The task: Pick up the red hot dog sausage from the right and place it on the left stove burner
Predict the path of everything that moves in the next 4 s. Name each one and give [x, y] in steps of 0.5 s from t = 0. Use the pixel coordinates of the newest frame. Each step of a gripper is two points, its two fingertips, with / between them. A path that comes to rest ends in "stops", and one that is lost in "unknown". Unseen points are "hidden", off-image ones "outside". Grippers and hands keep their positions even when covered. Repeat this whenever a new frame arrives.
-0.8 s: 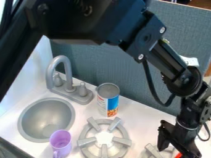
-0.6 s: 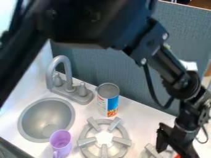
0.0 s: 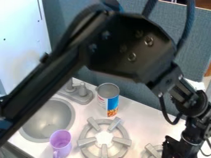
red hot dog sausage: hidden hidden [137, 152] [113, 138] [88, 124] [98, 133] [104, 136] [105, 136] [106, 136]
black robot gripper: [163, 157]/[182, 157] [166, 157]/[179, 157] [148, 150]/[161, 157] [112, 133]/[126, 142] [88, 119]/[101, 125] [97, 130]/[110, 135] [101, 133]/[114, 140] [90, 132]/[106, 142] [79, 132]/[97, 145]

